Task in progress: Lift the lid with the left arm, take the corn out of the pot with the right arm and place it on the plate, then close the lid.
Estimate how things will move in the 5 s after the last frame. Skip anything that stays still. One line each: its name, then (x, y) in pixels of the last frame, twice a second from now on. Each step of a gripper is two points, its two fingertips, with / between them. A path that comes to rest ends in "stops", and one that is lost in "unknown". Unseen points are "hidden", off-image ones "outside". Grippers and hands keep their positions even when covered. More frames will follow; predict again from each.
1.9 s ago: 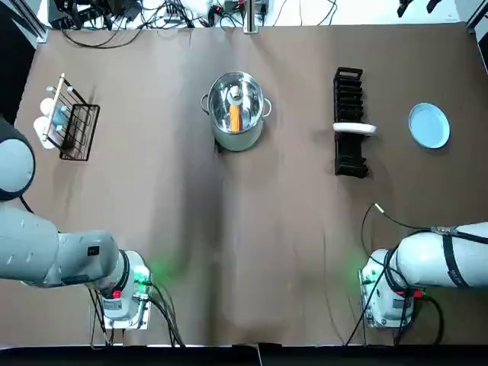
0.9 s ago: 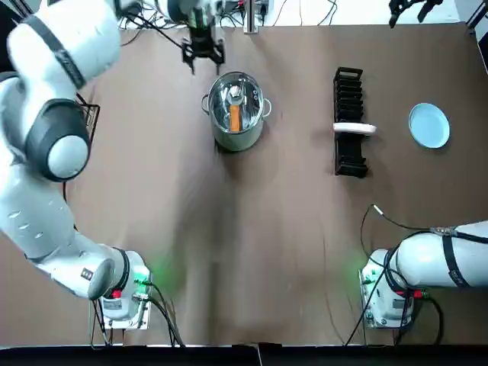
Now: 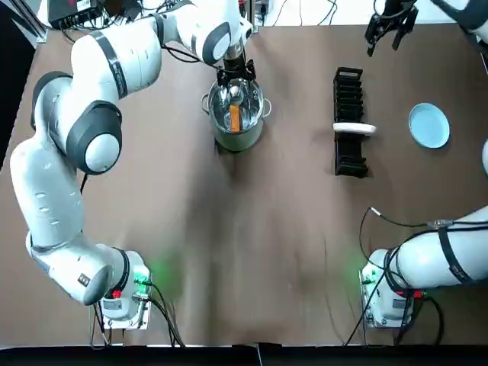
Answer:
glass pot lid: (236, 102) (236, 102) (236, 102) (236, 102) (236, 102) (234, 94) (231, 82) (221, 70) (180, 58) (147, 63) (138, 72)
left gripper: (225, 92)/(249, 90) (225, 94)/(248, 92) (225, 96)/(247, 93) (227, 95)/(244, 94) (229, 95)/(243, 93) (227, 86)/(240, 84) (224, 74)/(237, 72) (213, 61)/(227, 58) (171, 46)/(184, 43) (138, 53)/(151, 50) (129, 64)/(142, 62)
right gripper: (370, 56)/(395, 50) (354, 53)/(379, 47) (338, 50)/(363, 44) (319, 47)/(343, 43) (310, 45)/(335, 42) (305, 44)/(330, 41) (301, 43)/(325, 41) (292, 45)/(317, 43) (266, 54)/(289, 55) (242, 70)/(264, 72) (229, 95)/(250, 96)

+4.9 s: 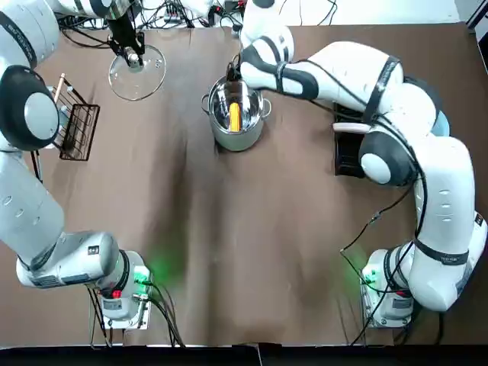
glass pot lid: (137, 72) (139, 72) (139, 73) (139, 73) (139, 73) (144, 71) (150, 69) (168, 73) (210, 90) (223, 94) (234, 102)
orange-yellow corn cob: (235, 118) (235, 118) (235, 118) (235, 118) hidden hidden hidden (305, 32) (383, 10) (433, 30) (437, 71)
left gripper: (128, 64)/(141, 62) (130, 64)/(143, 62) (130, 65)/(143, 63) (130, 65)/(143, 63) (130, 65)/(143, 63) (135, 63)/(149, 61) (141, 61)/(154, 59) (159, 65)/(172, 63) (203, 82)/(215, 79) (216, 85)/(229, 84) (227, 93)/(240, 91)
right gripper: (231, 89)/(252, 91) (225, 109)/(246, 111) (225, 114)/(245, 115) (227, 120)/(244, 120) (230, 120)/(241, 120) (246, 87)/(258, 87) (262, 55)/(275, 54) (299, 27)/(313, 25) (377, 11)/(391, 5) (427, 32)/(440, 28) (432, 73)/(444, 69)

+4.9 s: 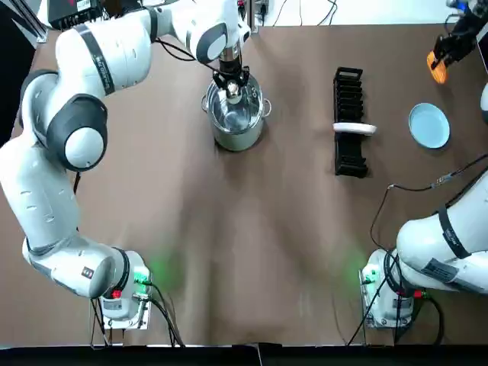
orange-yellow corn cob: (437, 67) (437, 100) (430, 118) (430, 125) stops
left gripper: (226, 94)/(240, 91) (227, 90)/(241, 88) (229, 94)/(242, 91) (229, 95)/(243, 93) (228, 95)/(244, 92) (226, 93)/(246, 90) (218, 84)/(242, 82) (168, 33)/(199, 37) (114, 21)/(146, 23) (87, 23)/(119, 23) (80, 26)/(112, 26)
right gripper: (432, 69)/(444, 65) (432, 102)/(444, 98) (425, 119)/(437, 115) (425, 124)/(438, 122) (420, 113)/(439, 113) (408, 77)/(428, 76) (400, 44)/(422, 41) (416, 23)/(443, 19) (422, 15)/(452, 12) (421, 20)/(451, 16) (421, 21)/(451, 17)

